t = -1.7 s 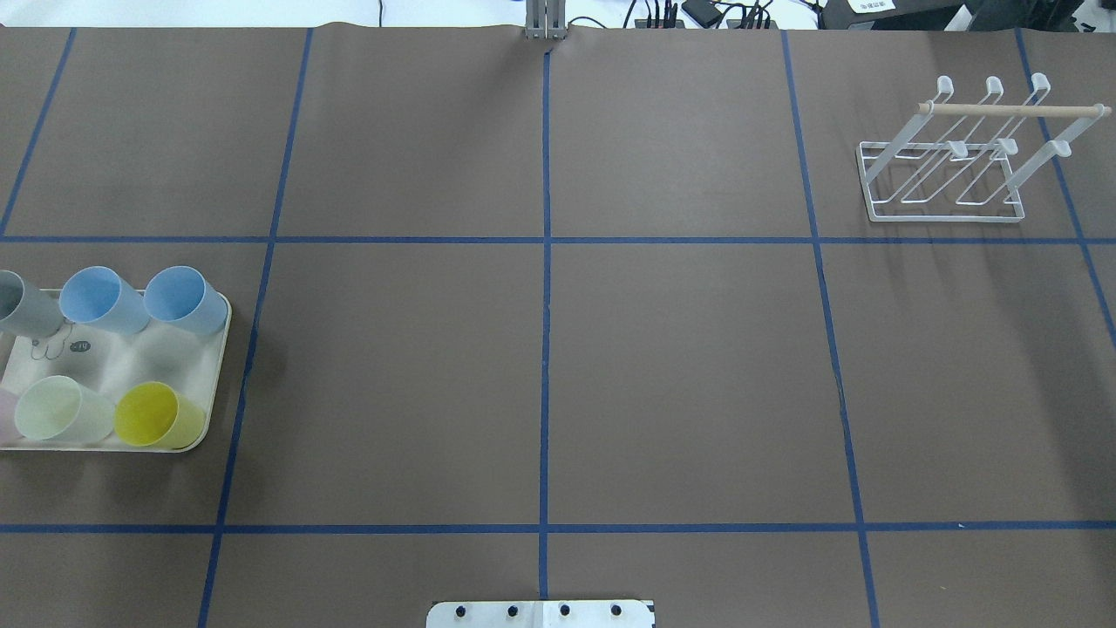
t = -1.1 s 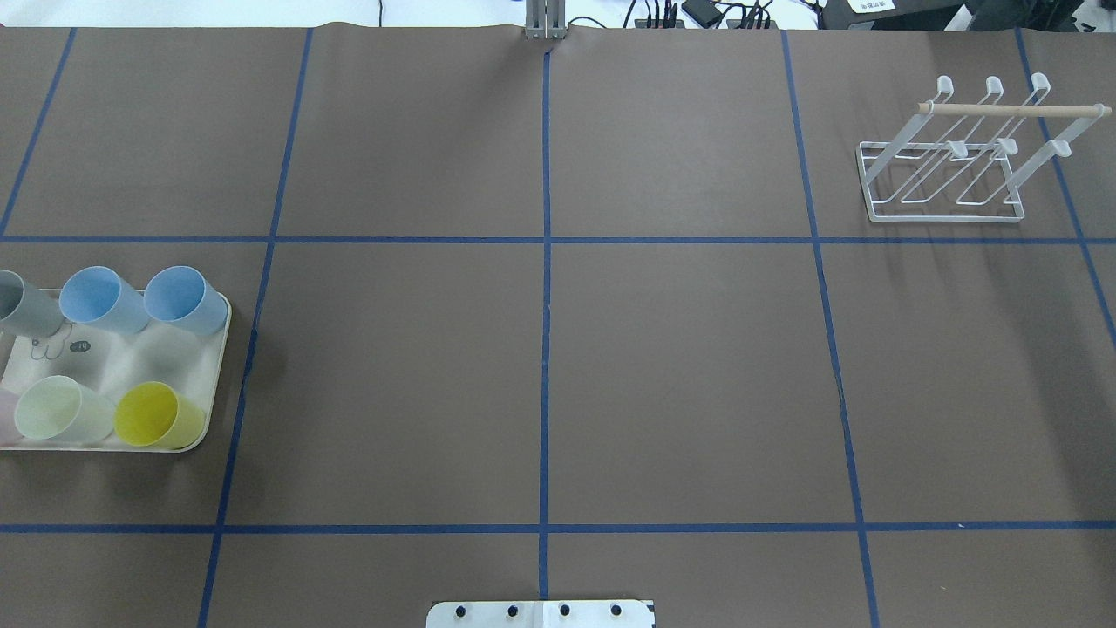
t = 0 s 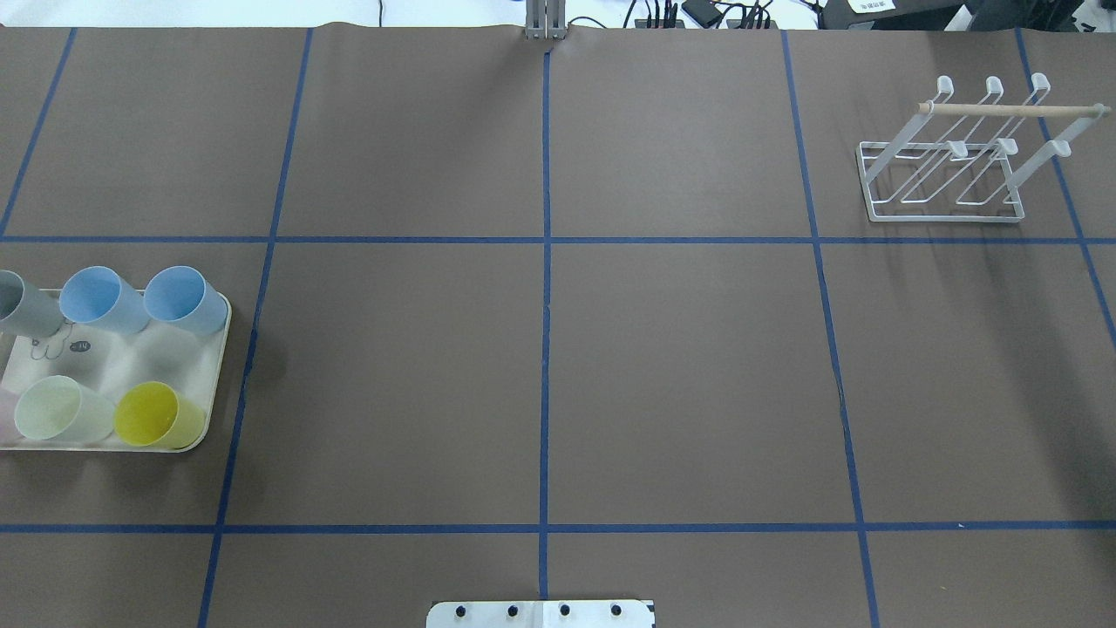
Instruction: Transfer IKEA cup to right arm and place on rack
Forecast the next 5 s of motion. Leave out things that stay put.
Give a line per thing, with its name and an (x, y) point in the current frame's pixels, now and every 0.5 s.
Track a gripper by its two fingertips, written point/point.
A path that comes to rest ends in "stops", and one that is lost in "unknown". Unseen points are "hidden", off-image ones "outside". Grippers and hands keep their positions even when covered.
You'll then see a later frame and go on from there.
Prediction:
grey plastic cup: (23, 305) (23, 305) (23, 305) (23, 305) (23, 305) (23, 305) (23, 305) (23, 305) (14, 286) (5, 265) hidden
robot's right gripper: outside outside outside (968, 219)/(1033, 205) (926, 239)/(992, 228) (923, 242)/(989, 230) (923, 242)/(989, 230) (923, 242)/(989, 230) (923, 242)/(989, 230) (908, 229)/(973, 215) (851, 183)/(906, 158)

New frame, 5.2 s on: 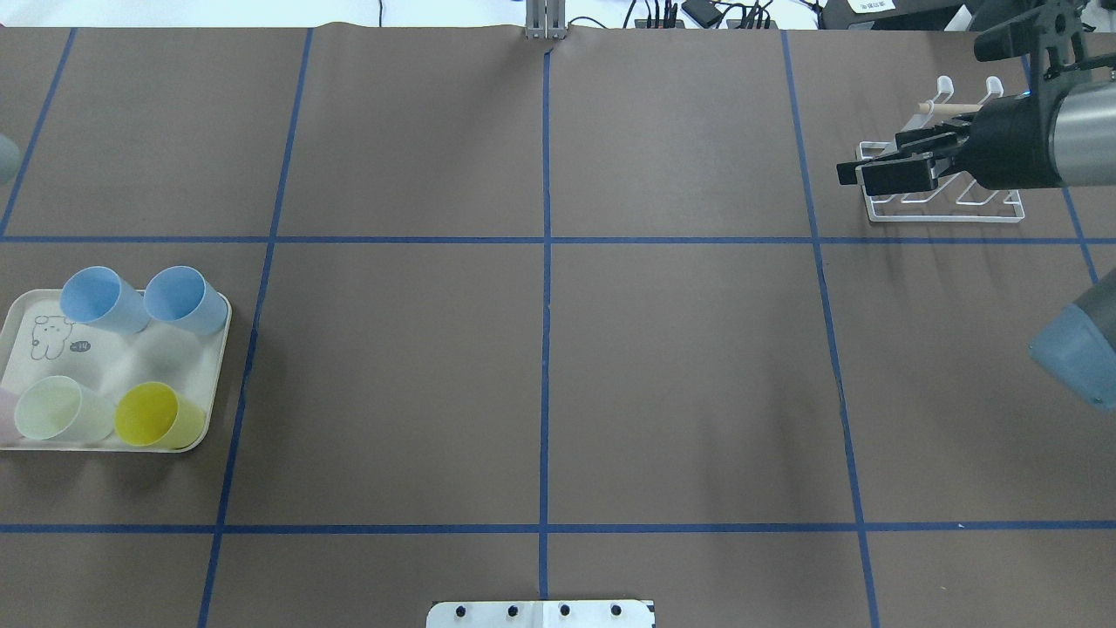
grey plastic cup: (2, 159) (99, 118) (232, 137) (365, 156) (467, 176) (490, 201) (511, 226) (517, 231) stops
robot's left gripper: outside (44, 120)/(45, 119) (232, 132)/(233, 131) (364, 173)/(365, 172) (417, 198)/(418, 196) (443, 223)/(444, 221) (459, 246)/(460, 245) (465, 252)/(466, 251) stops
robot's right gripper: (838, 175)/(891, 145) (766, 181)/(818, 136) (644, 208)/(698, 151) (533, 249)/(592, 179) (520, 278)/(576, 204) (517, 281)/(572, 208) (517, 281)/(571, 207) (516, 283)/(570, 208) (515, 286)/(567, 210) (512, 289)/(562, 212) (512, 277)/(556, 211)

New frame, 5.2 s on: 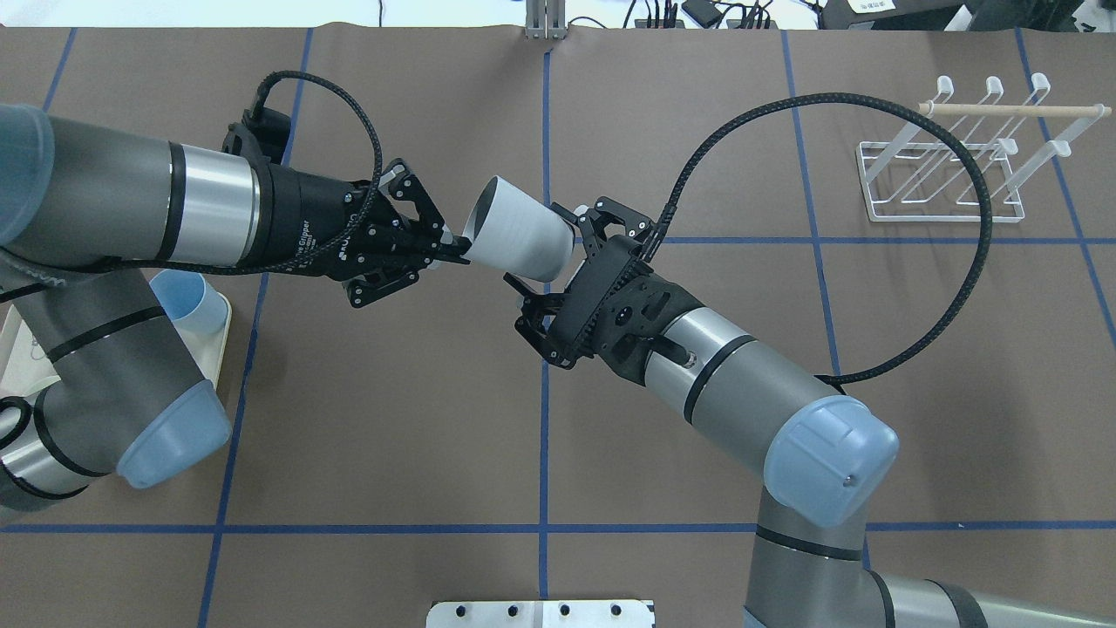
grey plastic cup: (520, 230) (521, 223) (526, 213) (585, 178) (706, 113) (779, 68) hidden hidden (997, 26) (999, 43) (999, 48)
robot's left gripper: (468, 250)/(469, 249) (464, 258)/(474, 241) (410, 256)/(453, 184) (291, 221)/(336, 169) (176, 214)/(224, 199) (159, 218)/(208, 206) stops
robot's right gripper: (514, 271)/(555, 209) (518, 258)/(556, 203) (523, 256)/(560, 201) (584, 223)/(623, 173) (712, 150)/(749, 101) (875, 81)/(894, 21) (1036, 17)/outside (1069, 16)/outside (1063, 30)/outside (1064, 43)/(1034, 3) (1063, 47)/(1034, 7)

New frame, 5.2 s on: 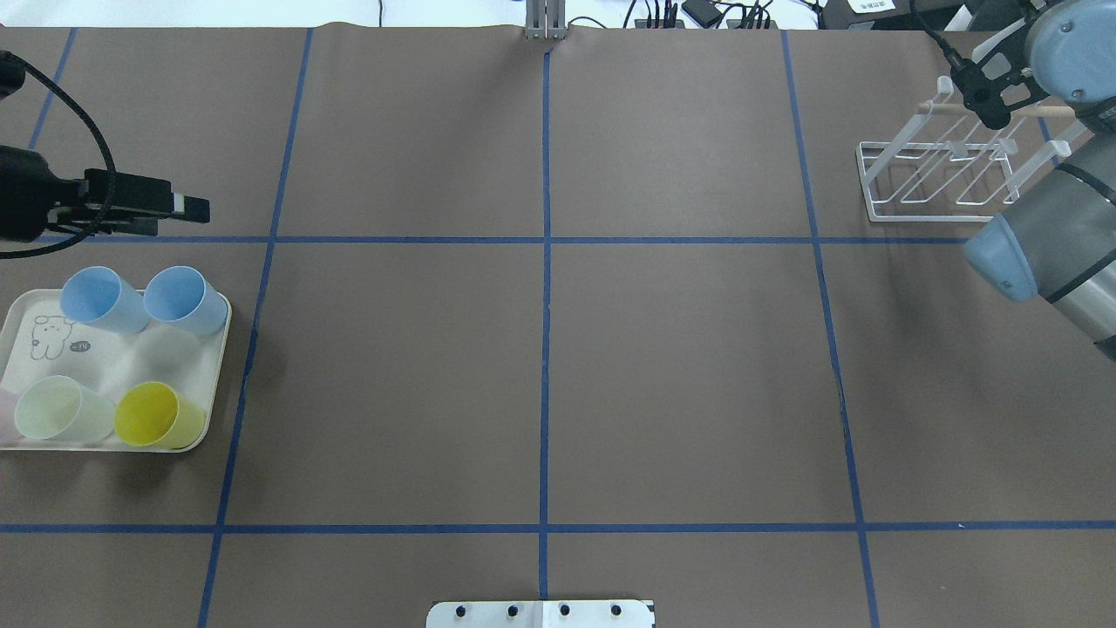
grey plastic cup: (999, 49) (999, 61) (991, 73) (984, 86) (978, 99) stops
robot's left gripper: (158, 225)/(206, 213) (158, 223)/(207, 211) (159, 223)/(207, 212) (160, 223)/(209, 212) (161, 224)/(209, 212) (160, 223)/(208, 211) (73, 203)/(125, 211) outside/(26, 224) outside/(1, 248) outside/(16, 289) (9, 268)/(69, 291)
robot's right gripper: (1063, 50)/(1034, 11) (1059, 60)/(1031, 22) (1047, 64)/(1020, 27) (1041, 72)/(1014, 35) (1048, 80)/(1012, 30) (1041, 72)/(1005, 17) (994, 86)/(995, 12) (938, 128)/(988, 56) (861, 179)/(921, 139) (826, 206)/(884, 172) (823, 206)/(881, 173)

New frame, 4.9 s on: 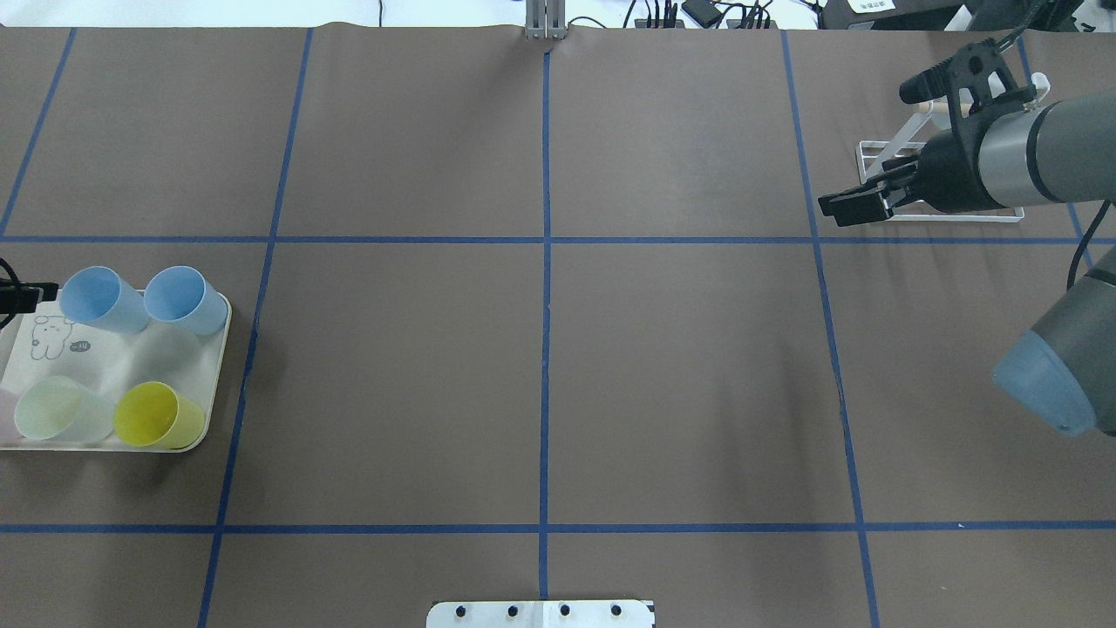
light blue plastic cup: (103, 302) (103, 302) (103, 302) (95, 290) (78, 262) (60, 235) (120, 192) (222, 154) (370, 119) (477, 161) (506, 175)
robot's left gripper: outside/(52, 291) (32, 270)/(87, 290) (60, 272)/(87, 282) (75, 278)/(77, 278) (71, 272)/(72, 272) (12, 212)/(13, 212) (70, 175)/(70, 175) (210, 143)/(211, 142) (348, 145)/(348, 144) (426, 184)/(426, 183) (453, 195)/(454, 194)
robot's right gripper: (823, 207)/(881, 173) (823, 206)/(881, 172) (823, 206)/(881, 172) (822, 206)/(880, 171) (814, 200)/(871, 164) (765, 177)/(819, 132) (687, 201)/(740, 146) (586, 228)/(636, 160) (551, 239)/(595, 159) (535, 248)/(577, 164) (528, 258)/(568, 170)

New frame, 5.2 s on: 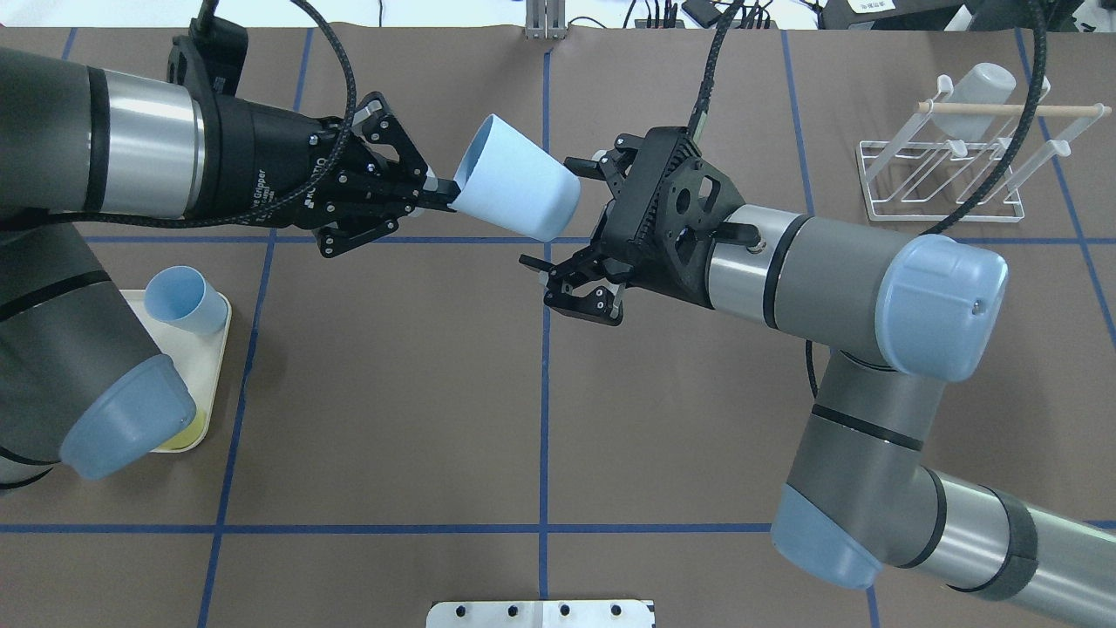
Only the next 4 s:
light blue plastic cup: (514, 180) (517, 178) (521, 181) (523, 187) (532, 184) (548, 174) (564, 164) (659, 129) (801, 94)
robot's left gripper: (456, 197)/(457, 196) (460, 194)/(461, 193) (462, 196)/(463, 194) (465, 199)/(466, 198) (467, 198)/(468, 197) (420, 220)/(458, 165) (320, 252)/(370, 210) (294, 259)/(346, 227) (294, 259)/(346, 227)
robot's right gripper: (526, 259)/(566, 172) (522, 262)/(561, 173) (521, 262)/(560, 173) (520, 255)/(555, 177) (520, 246)/(548, 184) (523, 245)/(551, 183) (584, 205)/(611, 146) (703, 161)/(728, 105) (818, 117)/(838, 58)

